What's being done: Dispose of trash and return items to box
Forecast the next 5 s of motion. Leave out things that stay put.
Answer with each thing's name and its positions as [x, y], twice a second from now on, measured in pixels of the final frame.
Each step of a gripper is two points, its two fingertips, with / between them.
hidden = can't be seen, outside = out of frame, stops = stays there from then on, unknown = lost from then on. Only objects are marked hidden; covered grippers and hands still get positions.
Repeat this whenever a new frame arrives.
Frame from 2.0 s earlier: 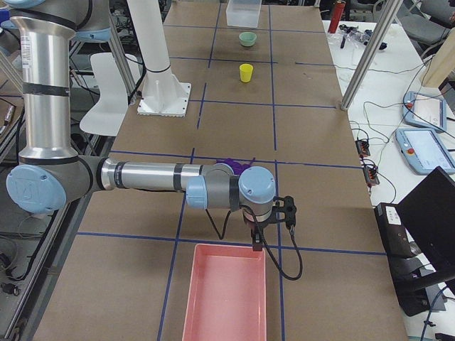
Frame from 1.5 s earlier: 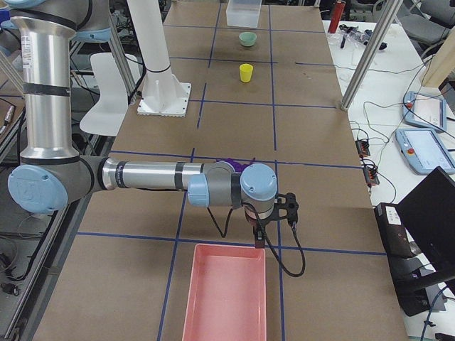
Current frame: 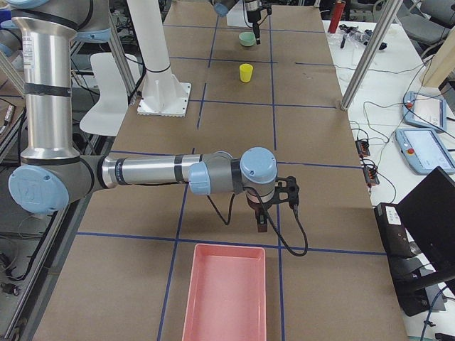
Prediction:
yellow cup: [246, 72] [246, 72] [246, 72] [246, 72] [253, 61] [259, 49] [266, 36] [276, 15] [282, 3] hidden hidden
robot's left gripper: [258, 41]/[259, 46] [251, 56]/[252, 62] [247, 63]/[247, 70] [244, 68]/[244, 74] [244, 71]/[244, 71] [254, 56]/[254, 56] [268, 33]/[268, 34] [279, 10]/[279, 10] outside outside outside
robot's right gripper: [260, 201]/[262, 227] [261, 200]/[263, 226] [261, 200]/[263, 226] [261, 201]/[263, 226] [261, 201]/[263, 226] [261, 189]/[261, 213] [251, 176]/[249, 196] [239, 168]/[237, 186] [231, 173]/[229, 189] [229, 180]/[227, 192] [228, 184]/[228, 185]

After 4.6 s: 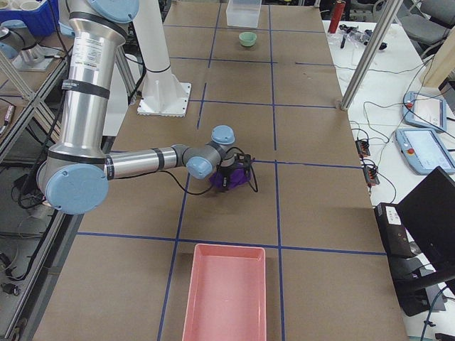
purple cloth: [231, 174] [232, 169] [234, 165] [236, 165] [239, 168] [242, 172] [242, 174] [242, 176] [242, 178] [241, 190] [240, 204]
yellow cup: hidden hidden hidden hidden hidden [244, 3] [244, 6] [243, 9] [243, 12] stops
robot's left gripper: outside outside outside outside outside [244, 2]/[244, 2] [243, 6]/[243, 6] [244, 12]/[244, 12] [243, 14]/[243, 14] [243, 14]/[243, 14] [247, 9]/[245, 13]
robot's right gripper: [228, 181]/[227, 192] [228, 180]/[228, 181] [234, 161]/[233, 162] [239, 140]/[239, 141] [241, 147]/[241, 148] [242, 156]/[242, 157] [243, 159]/[242, 160] [242, 160]/[242, 162] [242, 161]/[242, 162] [241, 164]/[241, 165] [238, 177]/[238, 178]

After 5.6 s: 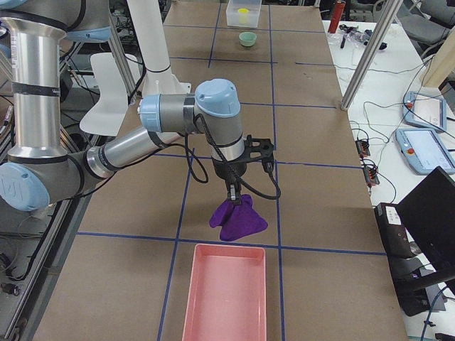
purple cloth: [238, 220] [241, 257] [239, 274] [236, 289] [233, 304] stops
pale green bowl: [247, 39] [247, 39] [247, 39] [247, 39] [247, 39] [247, 40] [246, 40] [248, 29] [250, 17] [259, 4] [259, 0]
robot's left gripper: outside/[251, 0] outside [257, 6]/[255, 10] [249, 22]/[247, 27] [245, 32]/[244, 37] [247, 36]/[247, 40] [246, 39]/[246, 39] [243, 30]/[243, 30] [253, 15]/[253, 16] outside outside
robot's right gripper: [238, 202]/[238, 203] [241, 241]/[241, 243] [236, 285]/[237, 287] [237, 268]/[238, 293] [240, 224]/[238, 255] [247, 195]/[244, 223] [250, 182]/[248, 208] [243, 184]/[242, 209] [236, 198]/[234, 223] [249, 213]/[249, 239] [265, 208]/[266, 233]

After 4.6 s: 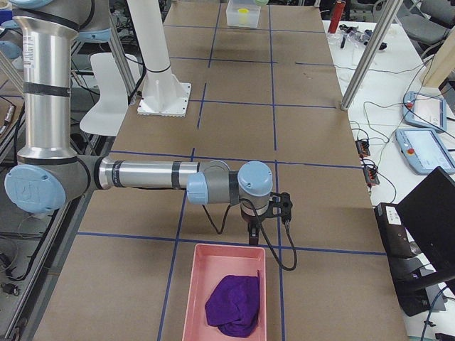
pale green bowl: [261, 0] [259, 0] hidden hidden hidden [247, 8] stops
robot's left gripper: outside outside outside outside outside outside outside outside outside outside/[252, 0] outside
robot's right gripper: [255, 215]/[255, 240] [266, 204]/[267, 229] [267, 196]/[268, 221] [267, 193]/[268, 218] [266, 193]/[267, 218] [266, 193]/[267, 218] [266, 195]/[267, 220] [264, 198]/[265, 223] [263, 199]/[263, 224] [261, 200]/[261, 225] [258, 202]/[257, 227]

